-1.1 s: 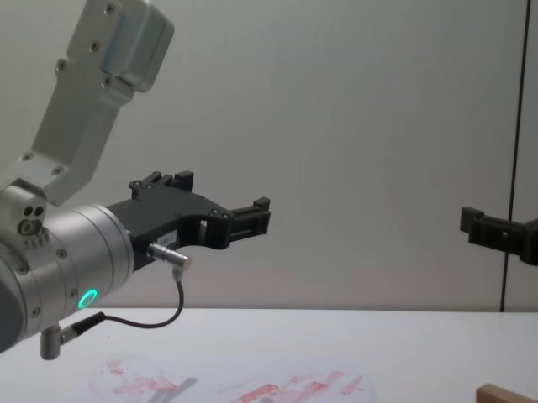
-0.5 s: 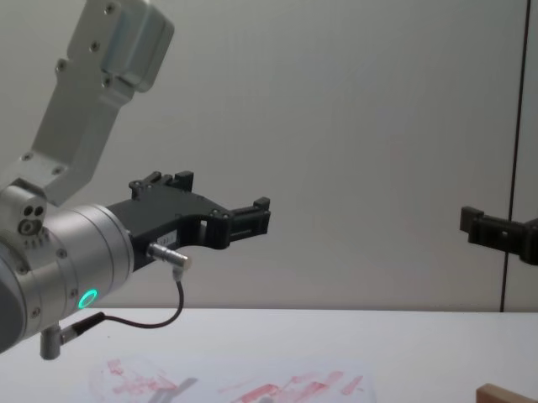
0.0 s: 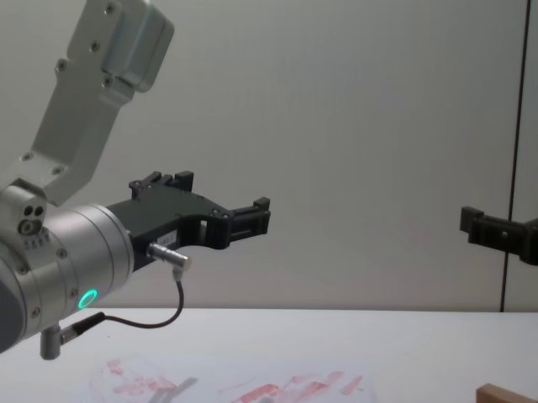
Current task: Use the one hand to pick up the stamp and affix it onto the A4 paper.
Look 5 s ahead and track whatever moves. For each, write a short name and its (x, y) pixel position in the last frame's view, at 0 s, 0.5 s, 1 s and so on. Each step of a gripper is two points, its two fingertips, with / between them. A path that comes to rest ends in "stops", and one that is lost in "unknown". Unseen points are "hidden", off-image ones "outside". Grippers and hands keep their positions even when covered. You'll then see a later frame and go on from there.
wooden stamp: (506, 401) (506, 401) (506, 401) (506, 401) (506, 401) (506, 401) (509, 401) (502, 401) (483, 381) (426, 346) (338, 337)
right gripper: (467, 219)/(536, 201) (469, 222)/(536, 204) (501, 273)/(536, 253) (519, 354)/(536, 329) (497, 397)/(536, 369) (476, 401)/(534, 380) (481, 401)/(509, 393) (474, 401)/(507, 401) (456, 384)/(499, 379) (400, 352)/(440, 341) (313, 343)/(350, 332)

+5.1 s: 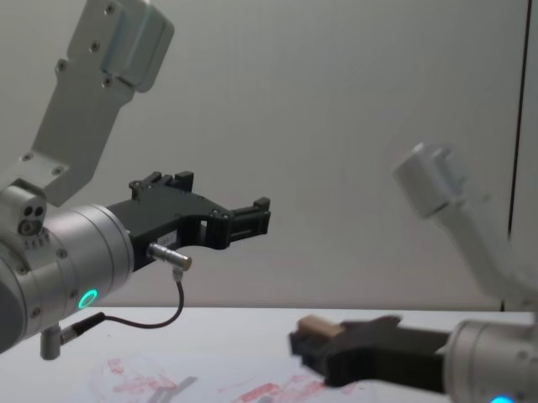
wooden stamp: (320, 335) (305, 363) (289, 391) (278, 380) (270, 343) (368, 274) (476, 290) (484, 319) (492, 347) (500, 375) (492, 396)
right gripper: (296, 342)/(332, 331) (281, 367)/(318, 361) (266, 393)/(303, 391) (255, 382)/(292, 379) (246, 348)/(282, 338) (343, 279)/(380, 272) (445, 296)/(483, 288) (453, 325)/(492, 315) (461, 354)/(501, 343) (470, 384)/(510, 370) (455, 392)/(496, 373)

